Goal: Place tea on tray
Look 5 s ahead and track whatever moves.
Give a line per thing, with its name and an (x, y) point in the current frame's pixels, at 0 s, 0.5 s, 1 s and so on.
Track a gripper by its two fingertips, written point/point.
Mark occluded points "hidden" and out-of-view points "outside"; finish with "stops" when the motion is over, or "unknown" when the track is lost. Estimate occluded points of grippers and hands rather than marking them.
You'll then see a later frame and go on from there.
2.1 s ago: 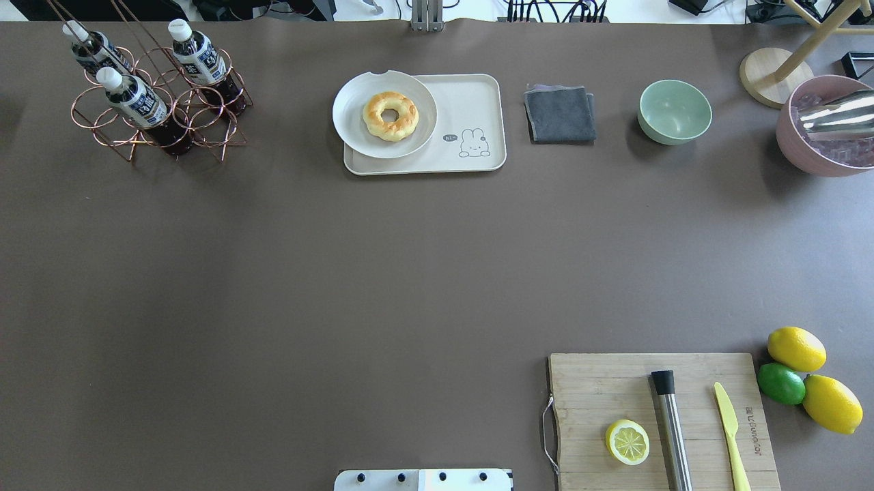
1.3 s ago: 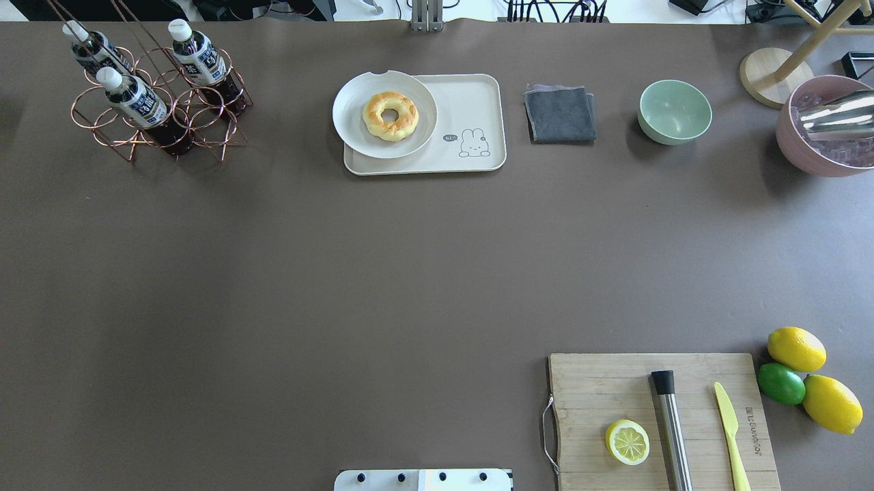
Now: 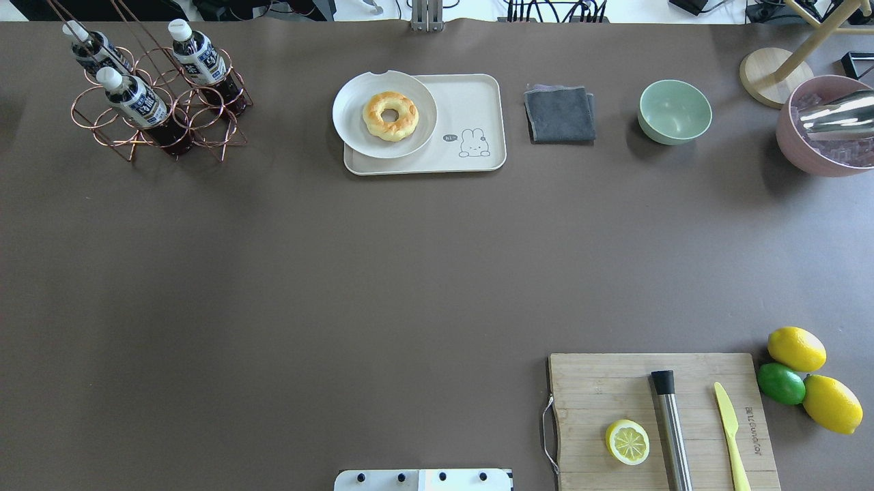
robot's left gripper: outside outside outside outside outside outside outside/(7, 54) (6, 52)/(65, 57) (58, 75)/(117, 87) (68, 75)/(122, 87) (73, 73)/(124, 82)

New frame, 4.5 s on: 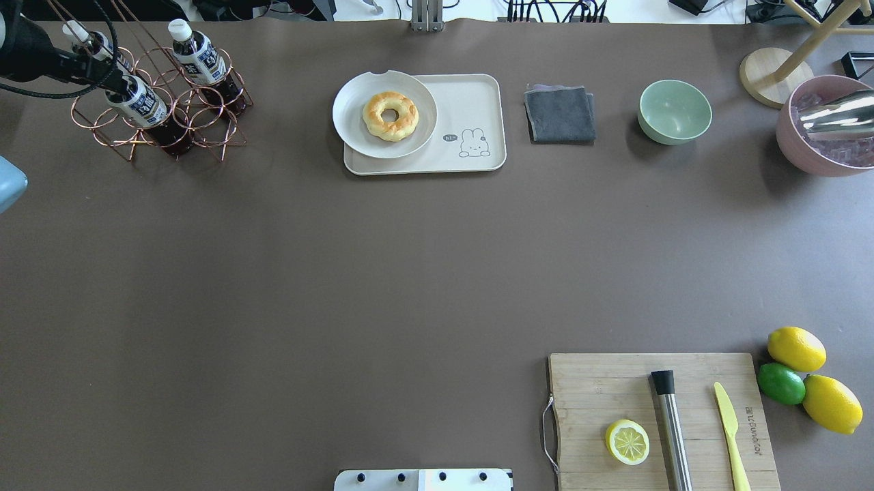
dark tea bottle with white cap: (148, 115) (149, 114) (150, 114) (150, 113) (150, 113) (150, 114) (149, 113) (142, 102) (121, 75) (90, 53) (110, 81)
robot's left gripper: (68, 75)/(122, 87) (73, 73)/(124, 82) (81, 68)/(130, 77) (86, 68)/(134, 76) (88, 69)/(134, 77) (85, 74)/(130, 82) (92, 77)/(126, 83) (99, 66)/(118, 69) (67, 20)/(88, 21) outside (19, 16)/(47, 15)

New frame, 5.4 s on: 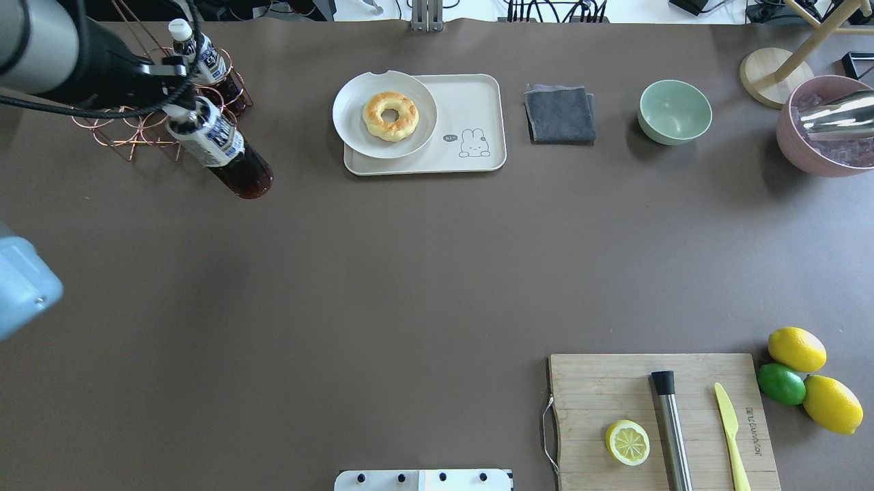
dark tea bottle with white cap: (221, 147) (354, 190) (394, 211) (428, 231) (438, 246) (433, 254) stops
robot's left gripper: (163, 102)/(189, 99) (324, 150)/(350, 148) (405, 199)/(430, 197) (425, 218)/(449, 217) (423, 222)/(446, 222) (420, 225)/(442, 225) (414, 224)/(447, 225) (399, 212)/(465, 214) (345, 155)/(413, 157) (228, 95)/(298, 109) (105, 80)/(177, 91)
robot's right gripper: outside outside outside outside outside outside outside outside outside outside (660, 77)/(727, 90)

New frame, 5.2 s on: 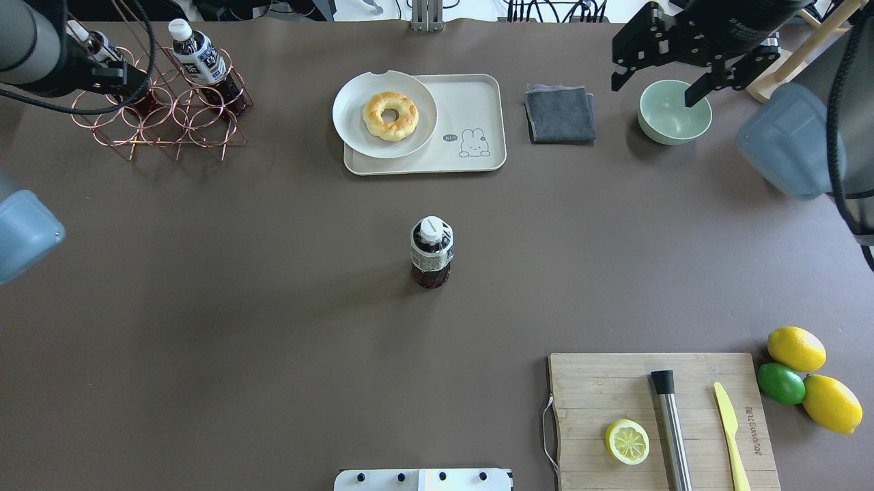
robot's left gripper: (58, 84)/(132, 92) outside outside outside outside outside outside outside outside outside outside
robot's right gripper: (617, 86)/(685, 100) (529, 120)/(599, 134) (494, 145)/(564, 158) (439, 179)/(509, 189) (401, 220)/(469, 223) (395, 221)/(460, 224) (402, 222)/(462, 225) (404, 230)/(455, 232) (415, 227)/(453, 229) stops

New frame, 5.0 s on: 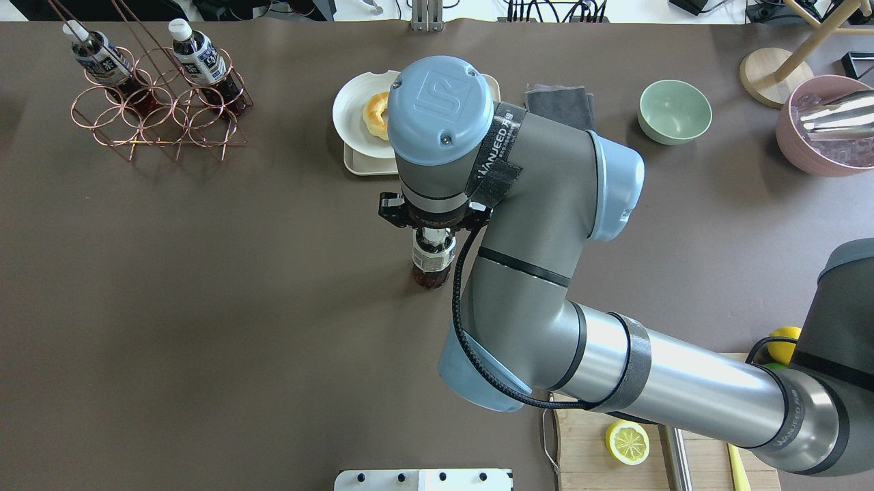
dark tea bottle with white cap: (433, 255) (437, 241) (450, 188) (475, 114) (484, 80) (481, 84) (473, 89) (478, 90) (486, 90) stops
robot's right gripper: (421, 229)/(451, 230) (423, 217)/(446, 218) (444, 158)/(467, 160) (466, 69)/(489, 71) (482, 36)/(503, 37) (475, 47)/(495, 48) (464, 57)/(484, 57) (476, 53)/(495, 53) (476, 51)/(507, 53) (475, 26)/(533, 30) (582, 24)/(652, 18)

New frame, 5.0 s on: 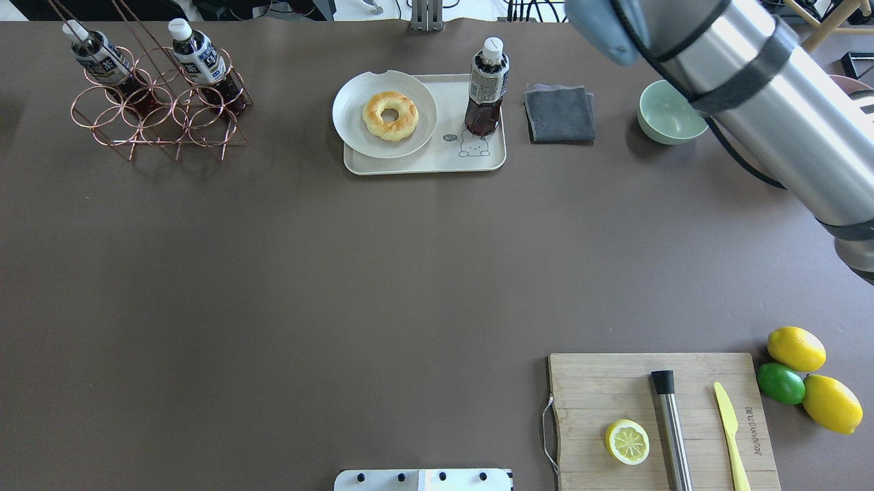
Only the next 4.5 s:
robot's right gripper: (590, 25)/(662, 19) (814, 94)/outside outside outside outside stops

